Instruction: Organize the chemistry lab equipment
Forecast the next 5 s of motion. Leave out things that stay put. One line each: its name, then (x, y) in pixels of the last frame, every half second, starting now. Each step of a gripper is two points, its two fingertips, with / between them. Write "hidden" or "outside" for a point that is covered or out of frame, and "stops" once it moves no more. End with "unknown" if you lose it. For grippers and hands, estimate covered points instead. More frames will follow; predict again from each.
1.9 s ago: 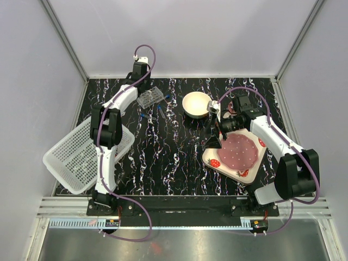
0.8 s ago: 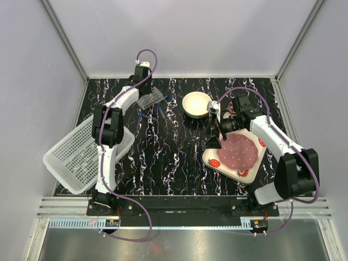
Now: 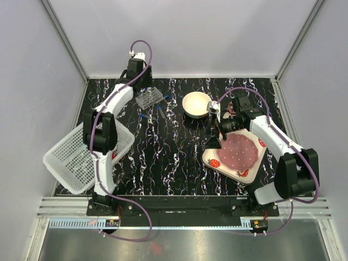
blue-capped test tube: (161, 112) (161, 112) (161, 112) (161, 112) (161, 113) (162, 116) (161, 124) (157, 137) (154, 143) (154, 145) (154, 147)
robot's left gripper: (138, 82)/(149, 82) (111, 97)/(130, 94) (104, 130)/(123, 127) (105, 132)/(124, 129) (104, 132)/(123, 129) (123, 134)/(138, 131) (142, 140)/(145, 133) (149, 139)/(149, 132) (150, 140)/(151, 136) (152, 142)/(152, 141) (152, 145)/(153, 143)
robot's right gripper: (203, 147)/(204, 134) (184, 134)/(191, 124) (162, 119)/(174, 112) (162, 116)/(169, 111) (163, 116)/(166, 114) (168, 119)/(170, 118) (167, 125)/(168, 125) (163, 143)/(163, 142) (160, 147)/(161, 146) (160, 151)/(160, 150) (160, 151)/(160, 150)

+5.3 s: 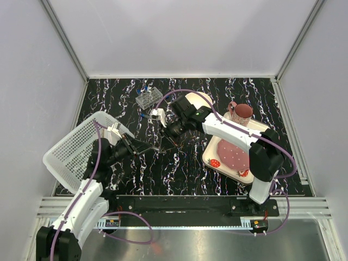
robot's left gripper: (152, 145)/(153, 145) (149, 139)/(149, 138) (139, 112)/(141, 111) (137, 92)/(138, 91) (137, 92)/(139, 91) (138, 93)/(139, 93) (138, 93)/(139, 93) (139, 96)/(140, 96) (139, 98)/(142, 97) (135, 93)/(140, 92) (130, 102)/(143, 97)
robot's right gripper: (160, 151)/(160, 150) (164, 155)/(166, 141) (190, 138)/(196, 124) (190, 142)/(195, 128) (190, 144)/(195, 131) stops

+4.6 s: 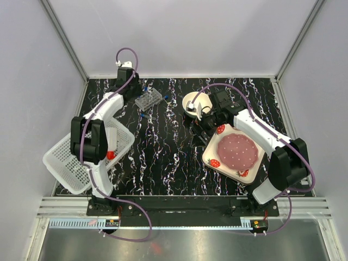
blue-capped test tube: (148, 117) (148, 117) (148, 117) (148, 117) (147, 122) (146, 132) (159, 135) (170, 139) (174, 138) (175, 137) (172, 141)
robot's left gripper: (133, 92)/(140, 91) (132, 107)/(145, 101) (140, 122)/(152, 113) (142, 120)/(150, 114) (143, 118)/(144, 118) (145, 127)/(145, 127) (160, 132)/(160, 132) (170, 134)/(170, 134) (174, 134)/(174, 134) (167, 135)/(176, 130) (167, 139)/(174, 134)
robot's right gripper: (191, 146)/(195, 133) (191, 146)/(195, 133) (191, 147)/(196, 134) (191, 147)/(196, 135) (191, 147)/(196, 135) (189, 149)/(192, 137) (182, 149)/(182, 142) (176, 142)/(177, 140) (173, 143)/(174, 143) (172, 145)/(172, 145) (173, 152)/(173, 152)

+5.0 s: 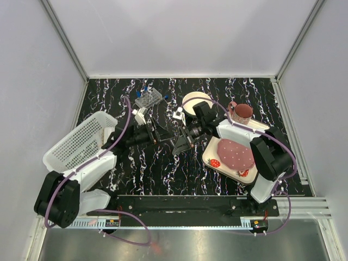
blue-capped test tube: (172, 142) (172, 143) (172, 144) (162, 127) hidden hidden hidden hidden hidden hidden (142, 96)
robot's left gripper: (168, 140)/(174, 135) (173, 140)/(175, 139) (174, 142)/(175, 142) (160, 128)/(161, 127) (147, 95)/(148, 95) (145, 90)/(146, 90) (143, 92)/(145, 92) (143, 92)/(144, 92) (142, 94)/(144, 94) (139, 94)/(146, 93) (145, 86)/(155, 86)
robot's right gripper: (173, 153)/(173, 153) (174, 156)/(174, 155) (174, 156)/(174, 155) (176, 153)/(178, 143) (182, 148)/(187, 137) stops

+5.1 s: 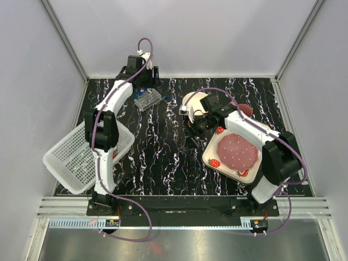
blue-capped test tube: (162, 100) (162, 100) (162, 100) hidden hidden (165, 101) (162, 106) (159, 117) (167, 132) (172, 134) (174, 134)
robot's left gripper: (150, 84)/(160, 85) (161, 98)/(171, 99) (161, 99)/(171, 99) (155, 99)/(166, 99) (153, 101)/(163, 102) (159, 104)/(163, 105) (160, 110)/(161, 110) (156, 121)/(156, 121) (169, 140)/(169, 140) (174, 143)/(174, 143) (175, 143)/(175, 143)
robot's right gripper: (183, 149)/(187, 138) (184, 150)/(187, 139) (184, 150)/(187, 139) (184, 150)/(188, 140) (184, 151)/(188, 140) (184, 150)/(187, 139) (184, 150)/(188, 140) (179, 150)/(182, 142) (172, 145)/(176, 143) (174, 135)/(177, 135) (174, 135)/(176, 136)

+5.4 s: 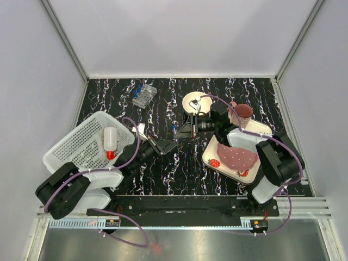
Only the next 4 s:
blue-capped test tube: (175, 133) (173, 139) (170, 145) (171, 149) (172, 150) (171, 150) (157, 117) hidden hidden
robot's left gripper: (177, 142)/(178, 142) (166, 141)/(172, 137) (158, 138)/(167, 133) (165, 140)/(170, 138) (171, 142)/(172, 141) (170, 143)/(171, 142) (149, 114)/(151, 113) (144, 82)/(146, 82) (143, 88)/(145, 88)
robot's right gripper: (174, 137)/(175, 137) (174, 138)/(175, 138) (169, 146)/(169, 146) (170, 149)/(170, 148) (169, 150)/(169, 149) (169, 152)/(170, 149) (181, 142)/(184, 132) (183, 143)/(187, 131) (184, 144)/(187, 132)

